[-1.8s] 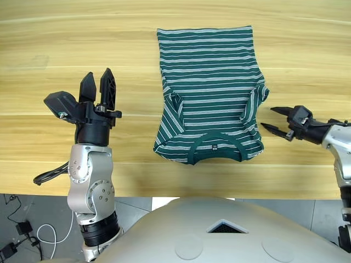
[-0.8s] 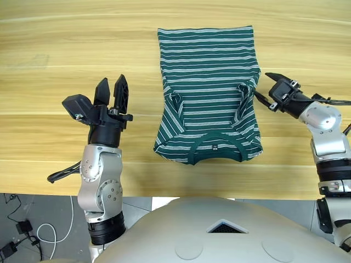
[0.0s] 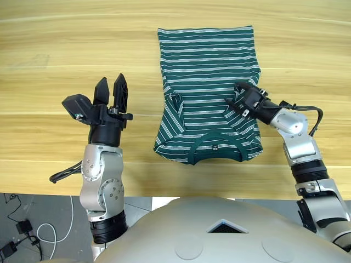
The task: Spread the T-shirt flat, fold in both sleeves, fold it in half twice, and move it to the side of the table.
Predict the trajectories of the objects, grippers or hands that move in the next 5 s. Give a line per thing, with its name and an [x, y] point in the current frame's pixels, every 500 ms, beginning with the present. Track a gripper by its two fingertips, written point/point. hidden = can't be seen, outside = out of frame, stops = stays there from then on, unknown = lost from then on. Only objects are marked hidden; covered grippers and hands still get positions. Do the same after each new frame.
left gripper: [105, 77]/[121, 73] [123, 104]/[130, 122] [134, 132]/[135, 146] [144, 138]/[144, 150] [156, 131]/[155, 145] [162, 134]/[161, 148] [165, 137]/[164, 151] [165, 139]/[164, 148] [166, 140]/[164, 146] stops
right gripper: [225, 99]/[236, 83] [271, 90]/[284, 69] [260, 138]/[264, 122] [269, 143]/[272, 128] [260, 144]/[263, 129] [255, 144]/[258, 128] [255, 144]/[258, 128] [257, 146]/[260, 130] [259, 148]/[263, 132] [256, 149]/[258, 132] [250, 149]/[251, 132]

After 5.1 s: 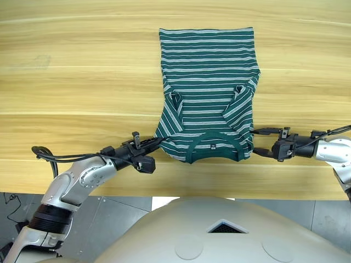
green striped T-shirt: [207, 94] [207, 95] [204, 97] [194, 104] [194, 111] [196, 119] [195, 113] [191, 104] [190, 102] [190, 98] [189, 85]
left gripper: [166, 138]/[163, 144] [165, 138]/[163, 143] [158, 140]/[156, 145] [142, 146]/[139, 151] [134, 147]/[133, 153] [128, 155]/[126, 161] [128, 130]/[126, 136] [147, 90]/[146, 94] [139, 77]/[140, 81] [146, 71]/[148, 75] [134, 60]/[136, 63]
right gripper: [249, 149]/[250, 131] [248, 147]/[248, 137] [248, 144]/[248, 138] [250, 140]/[251, 134] [260, 134]/[262, 127] [275, 131]/[278, 123] [263, 112]/[266, 105] [234, 87]/[237, 81] [231, 93]/[232, 86] [224, 79]/[225, 73] [229, 64]/[230, 60]

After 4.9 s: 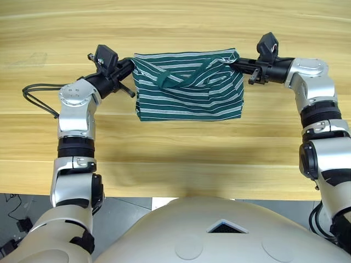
green striped T-shirt: [189, 86] [189, 82] [190, 78] [186, 71] [176, 65] [175, 64] [174, 64] [174, 64] [179, 65] [191, 78] [197, 99]
left gripper: [133, 60]/[135, 64] [138, 60]/[140, 63] [142, 60]/[145, 63] [131, 61]/[134, 63] [113, 38]/[118, 39] [118, 47]/[123, 49] [105, 49]/[118, 47] [98, 55]/[119, 52] [38, 0]/[86, 0] [50, 0]/[97, 0] [46, 0]/[92, 0]
right gripper: [229, 66]/[230, 61] [228, 58]/[230, 54] [227, 49]/[230, 46] [230, 51]/[233, 48] [225, 50]/[237, 48] [217, 54]/[238, 51] [214, 58]/[236, 54] [207, 60]/[229, 53] [212, 76]/[224, 40] [224, 92]/[239, 58] [227, 123]/[236, 89]

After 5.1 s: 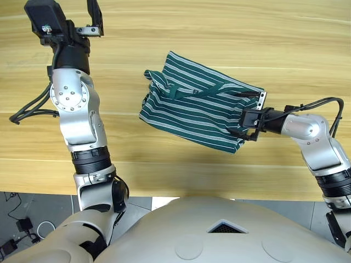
left gripper: [45, 0]/[91, 0] [112, 46]/[145, 69] [137, 61]/[164, 88] [146, 65]/[172, 91] [141, 74]/[164, 98] [139, 78]/[161, 101] [140, 77]/[161, 100] [139, 77]/[162, 99] [139, 76]/[162, 98] [127, 58]/[154, 85] [68, 6]/[116, 20]
right gripper: [227, 129]/[235, 95] [214, 122]/[220, 82] [194, 109]/[201, 68] [181, 105]/[189, 65] [181, 104]/[190, 66] [180, 99]/[189, 63] [177, 87]/[188, 51] [174, 70]/[189, 35] [171, 54]/[190, 19] [179, 62]/[196, 26] [225, 73]/[245, 40]

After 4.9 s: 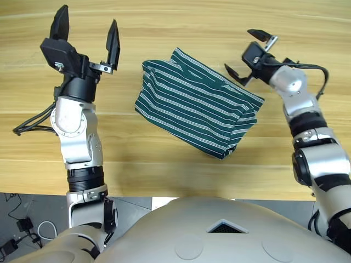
green striped T-shirt: [196, 104] [193, 116] [188, 123] [184, 125] [184, 125] [189, 119] [199, 110] [203, 109] stops
left gripper: [66, 5]/[115, 19] [74, 13]/[121, 25] [86, 19]/[130, 32] [97, 22]/[138, 35] [102, 22]/[142, 35] [107, 23]/[146, 36] [106, 25]/[145, 41] [100, 26]/[139, 52] [133, 80]/[150, 109] [155, 120]/[157, 147] [162, 125]/[164, 151]
right gripper: [224, 64]/[247, 31] [227, 109]/[236, 76] [226, 126]/[230, 92] [211, 112]/[215, 76] [192, 86]/[199, 49] [200, 72]/[214, 39] [229, 56]/[255, 28] [263, 26]/[307, 8] [261, 88]/[286, 62] [249, 142]/[256, 110] [245, 146]/[252, 114]

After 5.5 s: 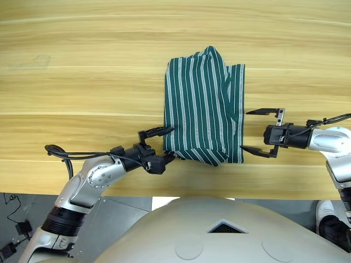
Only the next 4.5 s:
green striped T-shirt: [203, 108] [204, 108] [204, 107] [202, 110] [202, 112] [201, 113] [201, 113] [202, 114] [198, 111] [195, 120]
left gripper: [174, 129]/[176, 155] [176, 129]/[177, 152] [173, 138]/[175, 148] [174, 148]/[175, 154] [177, 153]/[177, 157] [179, 156]/[179, 160] [179, 158]/[180, 161] [179, 157]/[180, 161] [162, 148]/[163, 152] [151, 156]/[152, 161]
right gripper: [240, 146]/[246, 113] [239, 147]/[244, 114] [239, 149]/[244, 116] [239, 159]/[242, 127] [235, 164]/[236, 132] [231, 162]/[232, 129] [231, 159]/[231, 134] [231, 155]/[231, 144] [228, 150]/[228, 144] [233, 153]/[232, 146]

